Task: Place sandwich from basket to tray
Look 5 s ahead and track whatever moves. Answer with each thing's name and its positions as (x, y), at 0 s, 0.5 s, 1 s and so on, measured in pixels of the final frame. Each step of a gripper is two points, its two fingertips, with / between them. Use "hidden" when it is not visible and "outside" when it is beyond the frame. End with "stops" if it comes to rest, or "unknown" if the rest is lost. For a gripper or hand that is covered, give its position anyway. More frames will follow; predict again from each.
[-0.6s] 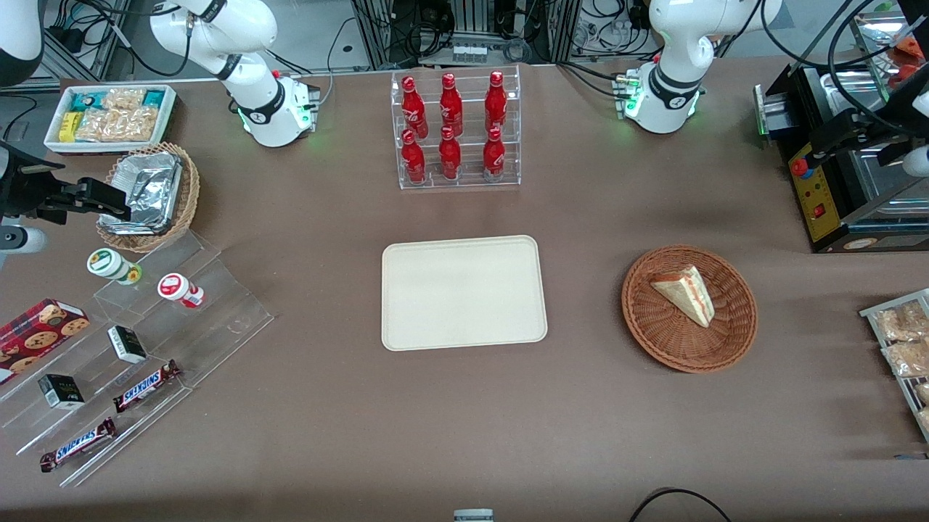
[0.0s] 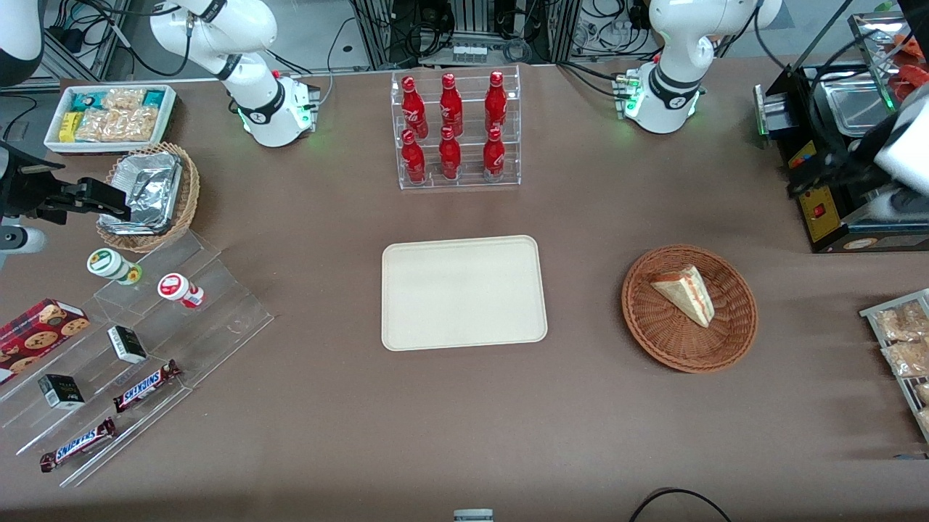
triangular sandwich: (687, 294) (687, 294) (687, 294) (687, 294) (687, 294) (687, 294) (652, 294) (593, 293) (534, 292) (494, 294) (469, 295)
gripper: (788, 197)/(849, 193) (732, 267)/(774, 248) (700, 282)/(726, 253) (679, 284)/(704, 257) (675, 292)/(699, 265) (677, 289)/(690, 274) (694, 278)/(701, 271) (648, 259)/(655, 255) (527, 257)/(534, 255) (485, 271)/(492, 270) (464, 271)/(470, 271)

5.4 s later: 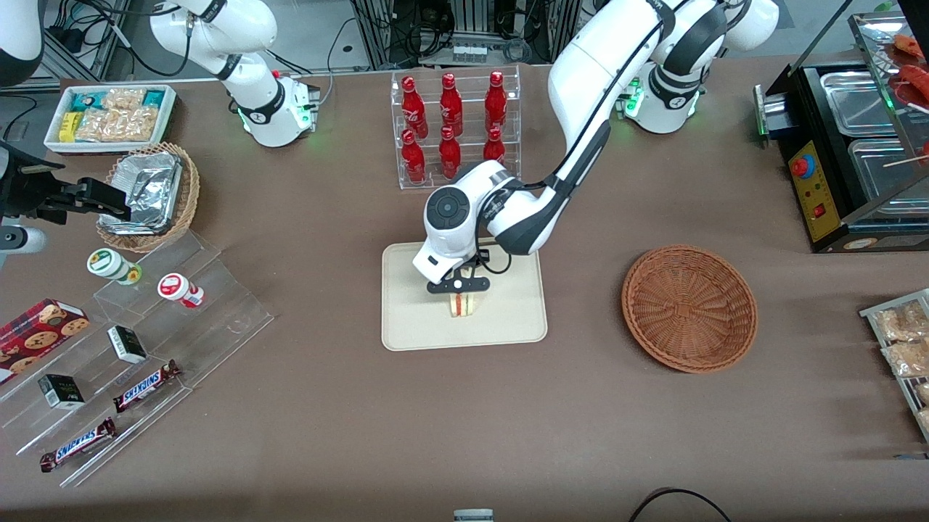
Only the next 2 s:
gripper: (458, 269)/(464, 269) (444, 272)/(474, 269) (460, 270)/(505, 262) (558, 265)/(610, 247) (672, 230)/(729, 217)

